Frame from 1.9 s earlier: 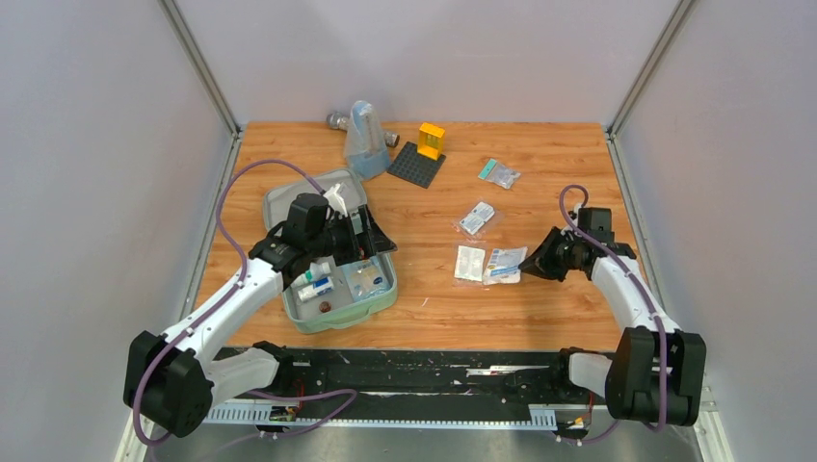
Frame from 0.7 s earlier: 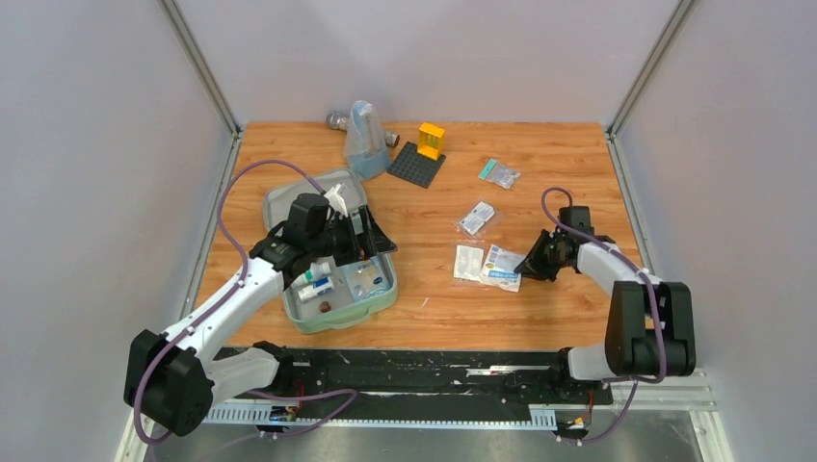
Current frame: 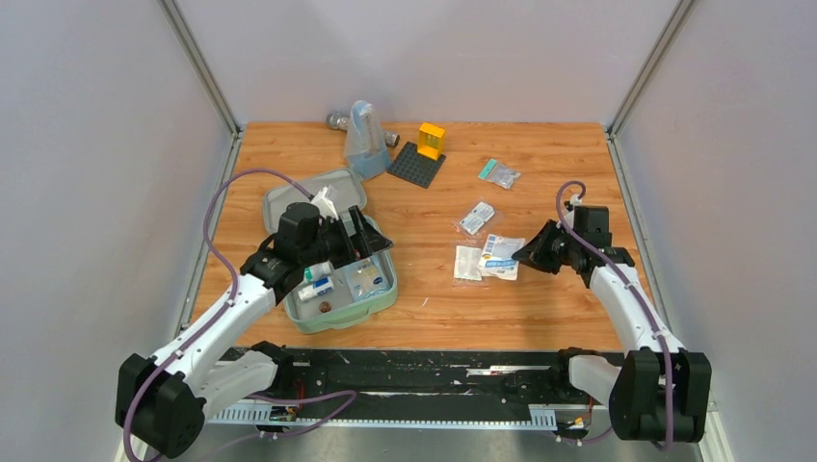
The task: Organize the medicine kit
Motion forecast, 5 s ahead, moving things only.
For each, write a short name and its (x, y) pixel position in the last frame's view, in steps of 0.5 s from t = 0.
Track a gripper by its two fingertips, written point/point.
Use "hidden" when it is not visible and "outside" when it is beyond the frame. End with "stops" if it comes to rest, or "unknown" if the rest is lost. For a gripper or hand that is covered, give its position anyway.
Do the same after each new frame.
white packet with blue label: (500, 257) (462, 260) (437, 264) (434, 265) (434, 266) (426, 264) (394, 256) (362, 253) (360, 259) stops
robot's left gripper: (367, 253)/(391, 243) (377, 249)/(399, 240) (409, 259)/(426, 254) (410, 257)/(426, 254) (417, 258)/(420, 258) (414, 259)/(414, 259) (375, 245)/(375, 245) (341, 247)/(341, 247) (346, 249)/(346, 249) (323, 258)/(353, 247) (320, 253)/(351, 244)
robot's right gripper: (514, 256)/(515, 256) (479, 249)/(480, 250) (448, 259)/(448, 259) (448, 258)/(448, 258) (447, 259)/(448, 259) (440, 257)/(453, 262) (443, 261)/(460, 268) (445, 264)/(463, 271) (446, 266)/(465, 273) (458, 249)/(482, 259) (504, 188)/(529, 206)

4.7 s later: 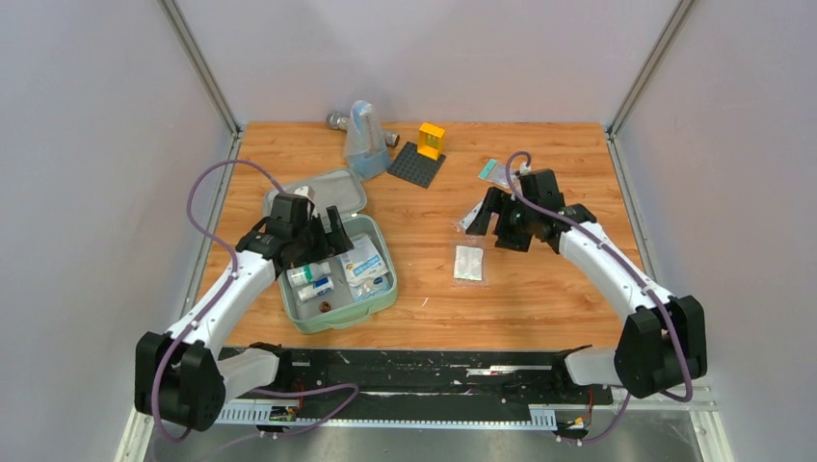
clear bag with teal header: (499, 174) (499, 174) (499, 174) (498, 179) (497, 189) (503, 219) (492, 238) (449, 261) (423, 271) (416, 274) (406, 276)
robot's left gripper: (320, 256)/(351, 246) (324, 253)/(353, 244) (327, 259)/(356, 249) (324, 258)/(353, 246) (325, 261)/(353, 249) (330, 264)/(357, 252) (336, 259)/(361, 248) (355, 258)/(378, 250) (395, 261)/(407, 258) (407, 260)/(407, 260) (399, 262)/(399, 262)
robot's right gripper: (469, 231)/(497, 243) (511, 177)/(535, 196) (506, 164)/(525, 178) (510, 174)/(520, 180) (510, 192)/(514, 195) (519, 230)/(522, 232) (514, 241)/(515, 242) (461, 261)/(462, 261) (434, 264)/(435, 264) (432, 267)/(433, 267) (426, 265)/(439, 265)

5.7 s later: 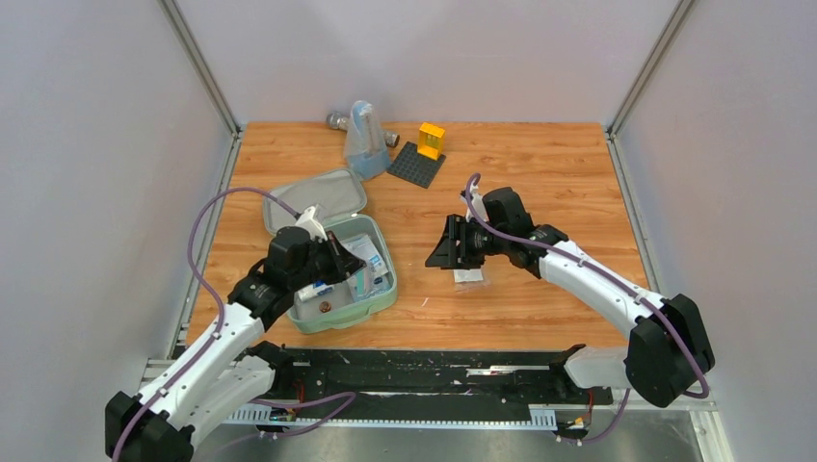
mint green medicine kit case: (331, 251) (331, 251) (331, 251) (331, 251) (331, 251) (338, 256) (352, 264) (363, 268) stops
white packet with blue label: (363, 260) (363, 260) (361, 256) (361, 254) (361, 253) (368, 256) (383, 263) (394, 271) stops
clear bag with teal header: (368, 280) (369, 280) (367, 285) (366, 287) (366, 287) (374, 290) (391, 298) (403, 306) stops
robot's left gripper: (364, 262)/(364, 262) (374, 261)/(374, 261) (361, 276)/(361, 276) (341, 284)/(359, 277) (320, 269)/(350, 259) (302, 274)/(336, 263) (287, 254)/(320, 239) (272, 246)/(294, 221) (282, 241)/(297, 216) (294, 226)/(300, 205) (296, 200)/(295, 188)
robot's right gripper: (427, 263)/(440, 264) (428, 265)/(441, 267) (427, 265)/(441, 267) (419, 267)/(434, 270) (390, 252)/(409, 254) (388, 267)/(394, 267) (416, 280)/(420, 279) (421, 285)/(428, 283) (408, 286)/(429, 279) (413, 287)/(435, 280) (415, 289)/(438, 282)

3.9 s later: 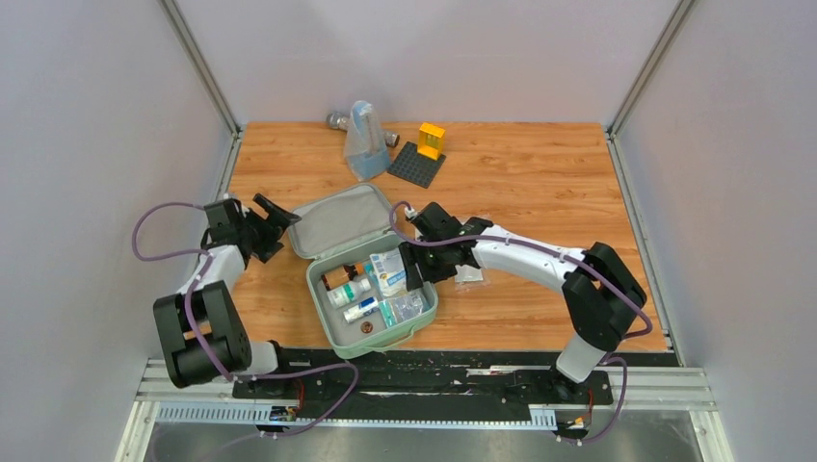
clear bag with white gauze pad: (467, 265) (467, 265) (467, 265) (467, 265) (467, 265) (467, 265) (467, 265) (467, 265) (466, 265) (462, 262) (464, 244)
robot's left gripper: (282, 243)/(297, 218) (292, 229)/(299, 207) (298, 207)/(297, 193) (290, 182)/(293, 175) (295, 193)/(304, 190) (298, 199)/(309, 197) stops
robot's right gripper: (410, 287)/(430, 281) (412, 286)/(434, 279) (415, 289)/(438, 282) (416, 287)/(439, 281) (417, 277)/(443, 271) (455, 233)/(483, 240) (473, 234)/(496, 243) (465, 250)/(484, 254) (477, 248)/(478, 249) (473, 243)/(474, 243) (466, 222)/(467, 222)

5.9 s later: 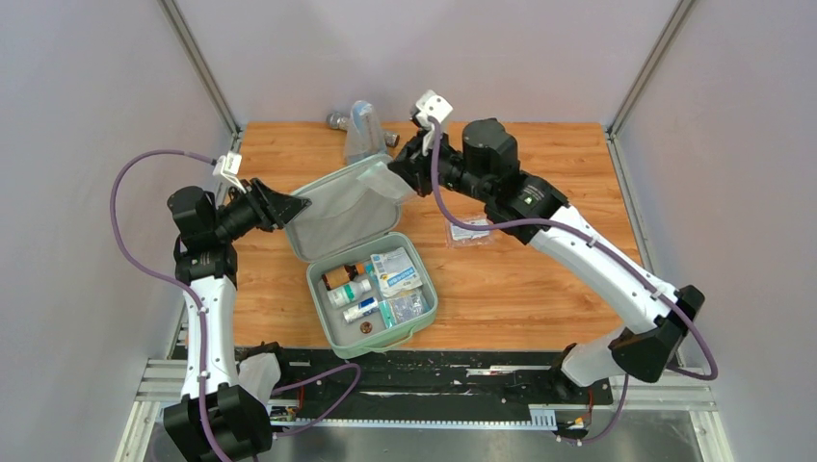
clear bag with white gauze pad: (387, 181) (339, 180) (332, 189) (338, 209) (338, 227) stops
small zip bag with printed sachets: (468, 230) (468, 230) (468, 230) hidden (468, 230) (468, 230) (469, 230) (471, 229) (454, 214) (437, 199) (406, 188)
robot's right gripper: (392, 163)/(393, 162) (344, 157)/(345, 155) (334, 159)/(334, 158) (351, 188)/(353, 185) (374, 172)/(389, 155) (466, 171)/(495, 173) (480, 222)/(502, 231) (487, 227)/(494, 229) (487, 220)/(488, 220) (469, 184)/(470, 183) (435, 164)/(436, 163)

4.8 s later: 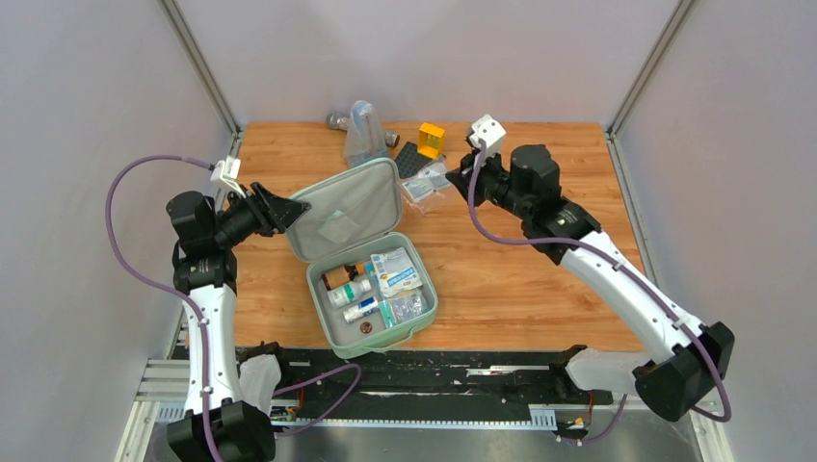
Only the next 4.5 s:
mint green medicine kit case: (360, 257) (360, 257) (360, 257) (360, 258) (360, 258) (360, 258) (366, 273) (373, 292) stops
small zip bag with printed sachets: (426, 186) (376, 191) (360, 199) (353, 208) (345, 218) (344, 221) hidden hidden hidden hidden
robot's left gripper: (298, 205)/(310, 204) (298, 205)/(310, 204) (298, 205)/(310, 204) (298, 205)/(310, 204) (298, 205)/(311, 204) (297, 205)/(313, 204) (305, 209)/(319, 212) (299, 207)/(316, 213) (288, 259)/(309, 238) (306, 292)/(332, 269)
robot's right gripper: (449, 174)/(450, 173) (396, 176)/(396, 174) (374, 157)/(375, 155) (369, 188)/(369, 186) (367, 203)/(367, 196) (395, 207)/(412, 180) (428, 262)/(457, 253) (454, 243)/(487, 251) (432, 264)/(463, 269) (412, 277)/(440, 282)

